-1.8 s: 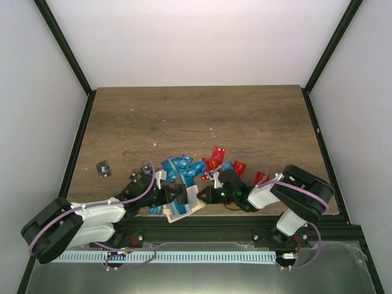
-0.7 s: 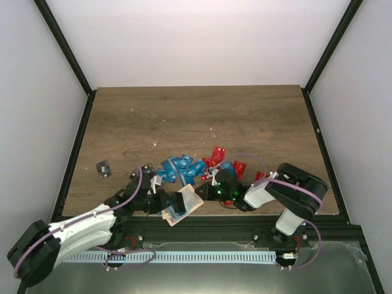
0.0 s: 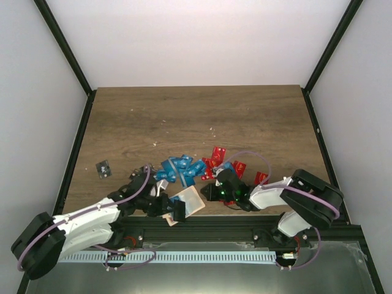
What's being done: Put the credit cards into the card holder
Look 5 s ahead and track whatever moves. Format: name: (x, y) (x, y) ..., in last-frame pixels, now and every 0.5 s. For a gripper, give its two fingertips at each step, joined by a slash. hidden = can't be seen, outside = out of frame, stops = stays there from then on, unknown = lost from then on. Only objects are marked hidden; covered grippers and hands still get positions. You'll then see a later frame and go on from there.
beige card holder: (184, 206) (184, 206) (183, 206) (182, 207) (180, 208) (176, 207) (172, 202) (173, 199) (174, 197) (173, 195) (173, 193)
black credit card: (179, 211) (180, 212) (179, 215) (179, 216) (180, 215) (179, 209) (178, 202) (178, 199) (177, 198) (175, 195) (174, 193)
robot's left gripper: (176, 209)/(177, 209) (178, 209)/(178, 209) (177, 213)/(177, 213) (177, 214)/(177, 214) (176, 215)/(176, 215) (176, 205)/(176, 205) (175, 197)/(176, 197) (176, 194)/(176, 194) (176, 193)/(176, 193) (173, 190)/(173, 190) (171, 187)/(172, 187)
robot's right gripper: (202, 191)/(203, 191) (204, 198)/(205, 197) (201, 200)/(201, 200) (198, 202)/(198, 202) (197, 202)/(197, 202) (194, 202)/(194, 202) (192, 202)/(192, 202) (192, 203)/(192, 203) (191, 204)/(191, 204) (188, 205)/(188, 205) (185, 205)/(185, 205)

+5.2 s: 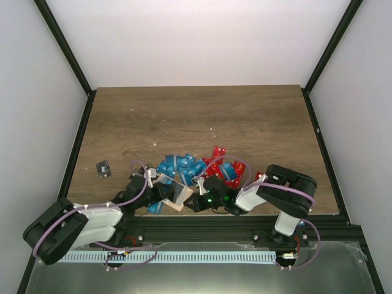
beige card holder: (173, 192) (173, 192) (173, 192) (174, 191) (176, 190) (178, 190) (179, 193) (179, 194) (179, 194) (181, 194) (192, 199)
black credit card: (174, 192) (170, 190) (171, 191) (175, 192) (178, 193) (184, 196) (184, 196) (183, 197) (182, 197) (184, 198) (196, 202)
robot's left gripper: (172, 187)/(172, 187) (169, 185)/(170, 185) (169, 184)/(170, 184) (171, 184)/(171, 184) (174, 187)/(174, 187) (182, 190)/(183, 190) (181, 194)/(188, 194) (166, 188)/(183, 187) (150, 189)/(168, 187) (151, 185)/(163, 184) (163, 187)/(171, 186)
robot's right gripper: (185, 205)/(185, 205) (185, 204)/(185, 204) (185, 204)/(185, 204) (185, 204)/(185, 204) (185, 204)/(185, 204) (189, 204)/(189, 204) (195, 201)/(195, 201) (197, 200)/(197, 200) (197, 201)/(200, 201) (197, 201)/(200, 201) (203, 197)/(207, 197)

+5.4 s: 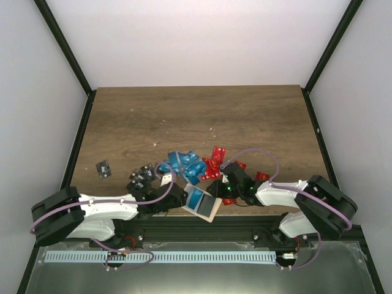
beige card holder: (202, 203) (206, 205) (206, 205) (206, 205) (206, 205) (203, 205) (200, 206) (200, 205) (197, 205) (192, 205) (193, 205)
black credit card: (206, 206) (214, 206) (214, 206) (214, 206) (214, 206) (211, 206) (207, 206) (206, 205) (205, 206) hidden hidden
robot's left gripper: (179, 196)/(187, 195) (179, 203)/(188, 204) (174, 200)/(183, 202) (178, 201)/(188, 205) (182, 197)/(189, 200) (180, 197)/(181, 197) (180, 197)/(180, 197) (181, 198)/(181, 198) (181, 198)/(181, 198) (182, 197)/(182, 197) (183, 194)/(183, 194)
robot's right gripper: (207, 189)/(211, 190) (204, 177)/(207, 177) (212, 181)/(216, 181) (215, 187)/(219, 187) (216, 190)/(220, 190) (217, 193)/(224, 194) (211, 203)/(220, 205) (209, 199)/(217, 202) (203, 201)/(211, 203) (192, 200)/(199, 202) (183, 197)/(190, 198)

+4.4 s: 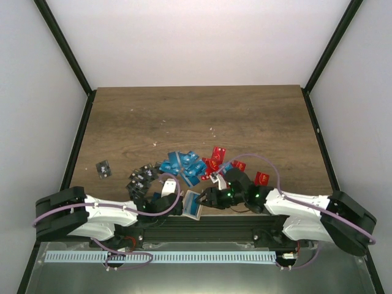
beige card holder: (192, 205) (193, 206) (193, 202) (192, 197) stops
robot's left gripper: (182, 198)/(182, 198) (183, 195)/(183, 195) (186, 189)/(186, 189) (182, 192)/(182, 192) (181, 196)/(182, 195) (172, 190)/(177, 189) (163, 186)/(169, 185) (173, 190)/(177, 189) (177, 189)/(181, 188) stops
robot's right gripper: (195, 201)/(202, 203) (184, 197)/(191, 198) (183, 194)/(191, 195) (183, 192)/(190, 193) (181, 190)/(188, 190) (181, 191)/(187, 190) stops

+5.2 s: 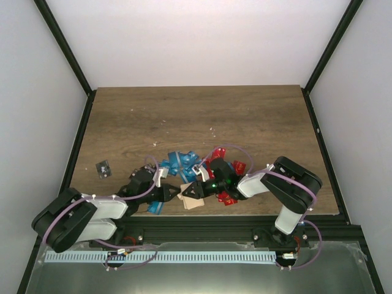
robot's left gripper: (180, 190)/(180, 190) (183, 189)/(185, 189) (183, 190)/(184, 190) (173, 185)/(180, 185) (173, 189)/(180, 188) (176, 190)/(183, 190) (178, 193)/(184, 193) (176, 180)/(182, 181) (187, 179)/(189, 179) (186, 184)/(187, 184) (186, 184)/(187, 184)
robot's right gripper: (183, 193)/(188, 192) (184, 194)/(188, 193) (187, 191)/(192, 189) (201, 197)/(208, 195) (206, 216)/(211, 214) (199, 218)/(205, 217) (201, 216)/(206, 215) (202, 202)/(208, 200) (191, 194)/(196, 192) (187, 194)/(191, 192) (184, 194)/(188, 193)

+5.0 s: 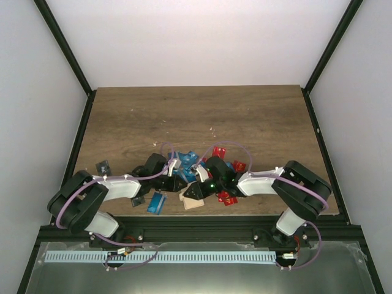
beige card holder: (192, 195) (192, 195) (192, 195) (193, 195) (193, 195) (193, 195) (193, 195) (193, 195) (193, 195) (191, 197) (186, 200)
robot's right gripper: (184, 194)/(188, 193) (183, 193)/(185, 192) (186, 191)/(186, 191) (190, 191)/(190, 191) (191, 190)/(191, 190) (192, 191)/(192, 191) (191, 192)/(191, 192) (191, 193)/(191, 193) (191, 193)/(191, 193) (190, 195)/(190, 195) (186, 199)/(186, 199)

